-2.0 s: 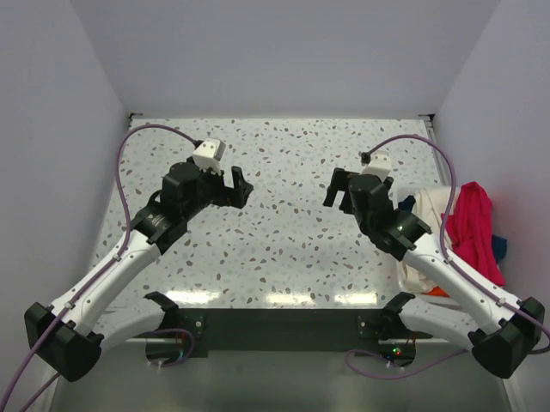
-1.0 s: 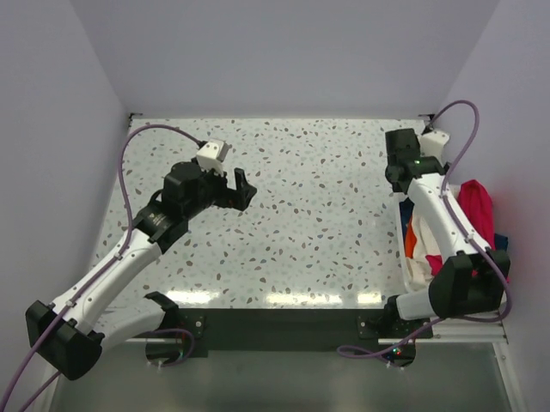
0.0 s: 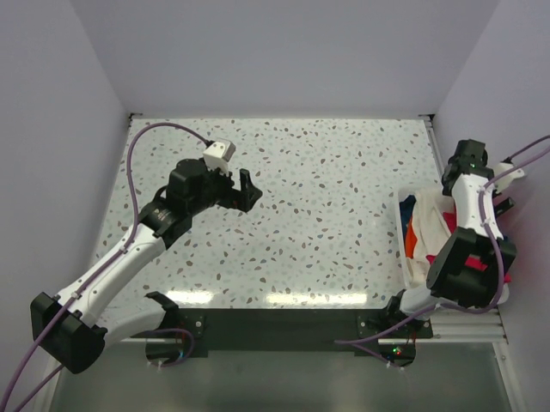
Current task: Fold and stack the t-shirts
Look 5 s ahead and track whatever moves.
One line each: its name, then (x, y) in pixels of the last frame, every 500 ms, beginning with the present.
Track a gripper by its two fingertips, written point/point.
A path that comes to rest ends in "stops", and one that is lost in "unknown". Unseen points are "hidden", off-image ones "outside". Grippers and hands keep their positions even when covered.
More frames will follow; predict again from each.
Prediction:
red t-shirt: (471, 233) (469, 232) (448, 218) (376, 174) (271, 161) (287, 185) (300, 189) (301, 190) (301, 190) (294, 190) (300, 188)
robot's left gripper: (235, 183)/(261, 191) (236, 183)/(262, 191) (235, 183)/(262, 191) (228, 179)/(256, 186) (203, 170)/(234, 170) (204, 175)/(235, 172) (199, 197)/(226, 188) (194, 203)/(218, 191) (203, 208)/(225, 197) (224, 222)/(243, 213) (237, 219)/(254, 210)
robot's right gripper: (470, 202)/(487, 225) (472, 211)/(472, 211) (472, 165)/(472, 166) (376, 114)/(376, 114) (273, 130)/(274, 130) (319, 141)/(337, 143) (261, 206)/(278, 200) (251, 216)/(267, 209) (262, 207)/(262, 207) (292, 165)/(292, 165) (327, 148)/(327, 148)

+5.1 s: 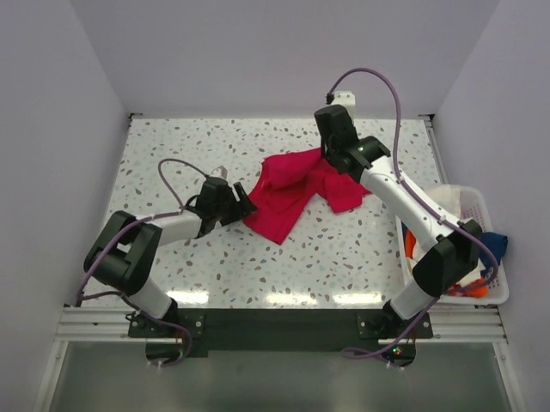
red t-shirt: (302, 188) (308, 183) (291, 164) (282, 143) (290, 128) (316, 131) (309, 157) (262, 187) (262, 195) stops
robot's left gripper: (240, 215)/(256, 207) (249, 209)/(249, 209) (220, 169)/(220, 169) (188, 103)/(188, 103) (220, 94)/(220, 94) (238, 65)/(238, 65) (190, 92)/(190, 92) (165, 172)/(171, 165) (155, 204)/(167, 189) (158, 239)/(169, 227) (169, 233)/(173, 229)
robot's right gripper: (334, 145)/(334, 145) (342, 123)/(342, 123) (339, 110)/(339, 110) (344, 83)/(344, 83) (393, 42)/(393, 42) (481, 16)/(481, 16) outside (281, 86)/(294, 85) (297, 147)/(318, 147) (300, 208)/(320, 206) (306, 209)/(325, 208)

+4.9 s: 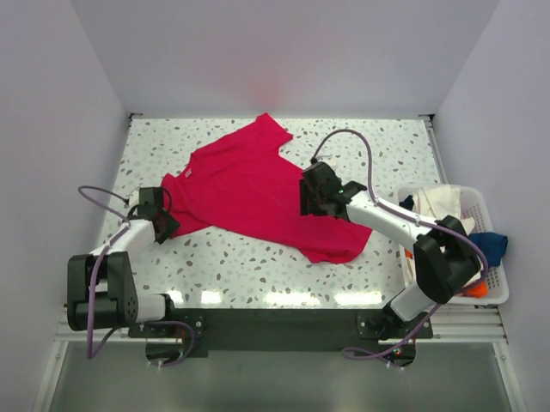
red t-shirt: (262, 195) (264, 194) (265, 194) (266, 189) (266, 185) (266, 185) (266, 185) (266, 184) (269, 178) (268, 174) (264, 173)
robot's left gripper: (168, 235)/(174, 229) (168, 221)/(168, 221) (173, 211)/(173, 211) (174, 208)/(174, 208) (178, 205)/(178, 205) (181, 206)/(181, 206) (182, 206)/(182, 206) (181, 206)/(181, 206) (175, 192)/(175, 192) (167, 190)/(167, 190) (158, 191)/(158, 191)
robot's right gripper: (305, 209)/(325, 208) (321, 203)/(342, 205) (335, 200)/(353, 203) (336, 157)/(336, 157) (336, 157)/(348, 160) (327, 237)/(342, 239) (323, 237)/(339, 241) (331, 230)/(331, 230) (363, 167)/(363, 167) (338, 156)/(346, 158) (342, 173)/(357, 176)

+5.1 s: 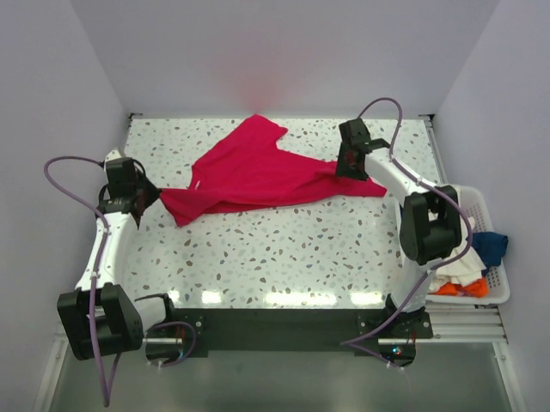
red t-shirt: (263, 173) (263, 173) (263, 173) (264, 172) (264, 172) (264, 172) (264, 172) (265, 170) (268, 169) (263, 179) (246, 119)
robot's left gripper: (156, 191)/(156, 191) (156, 191)/(156, 191) (157, 191)/(157, 191) (157, 191)/(157, 191) (159, 189)/(159, 189) (160, 189)/(160, 189) (160, 189)/(160, 189) (158, 184)/(158, 184) (136, 161)/(136, 161) (126, 97)/(126, 97) (158, 34)/(158, 34)
robot's right gripper: (343, 175)/(355, 178) (342, 183)/(351, 184) (342, 183)/(350, 184) (339, 155)/(346, 156) (339, 161)/(353, 163) (339, 176)/(351, 178) (343, 179)/(344, 180) (353, 159)/(353, 159) (388, 141)/(388, 141) (385, 97)/(385, 97) (336, 63)/(336, 63)

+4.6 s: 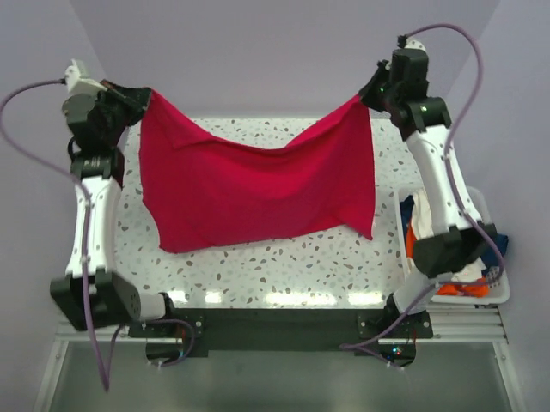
red t-shirt: (256, 183) (242, 94) (249, 133) (255, 172) (257, 181) (257, 180) (256, 177) (256, 173) (256, 170) stops
robot's left gripper: (147, 88)/(147, 88) outside (149, 75)/(149, 75) (183, 197)/(183, 197) (181, 220)/(181, 220) (180, 208)/(180, 208) (181, 192)/(181, 192) (180, 177)/(180, 177) (180, 165)/(180, 165) (178, 156)/(178, 156) (178, 155)/(178, 155)
robot's right gripper: (362, 91)/(362, 91) (346, 40)/(346, 40) (349, 86)/(349, 86) (348, 206)/(348, 206) (354, 221)/(354, 221) (353, 205)/(353, 205) (350, 193)/(350, 193) (355, 188)/(355, 188) (356, 184)/(356, 184) (360, 181)/(360, 181) (356, 171)/(356, 171)

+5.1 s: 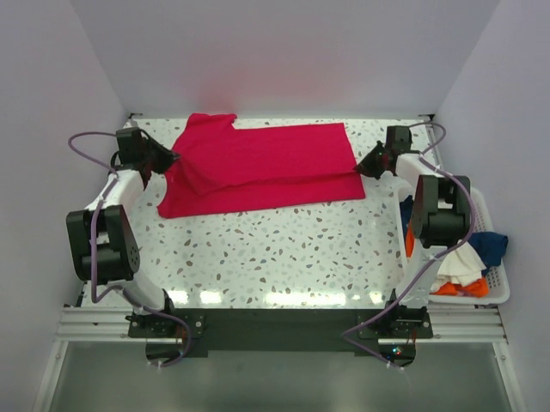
red t-shirt: (257, 167) (257, 167) (257, 167) (257, 167) (257, 167) (256, 166) (256, 168) (255, 180) (253, 201) (252, 206) (252, 206)
robot's left gripper: (179, 155)/(179, 155) (173, 161)/(181, 149) (158, 203)/(166, 192) (162, 222)/(168, 213) (158, 217)/(163, 210) (159, 213)/(160, 211) (158, 207)/(159, 206) (146, 212)/(147, 211) (139, 231)/(142, 226) (142, 231)/(153, 214) (154, 223)/(161, 215)
robot's right gripper: (356, 169)/(356, 169) (352, 164)/(364, 175) (338, 180)/(350, 188) (339, 190)/(350, 197) (341, 191)/(352, 198) (346, 194)/(357, 201) (353, 198)/(353, 198) (356, 218)/(356, 218) (358, 239)/(362, 242) (333, 215)/(354, 222) (234, 201)/(246, 197)

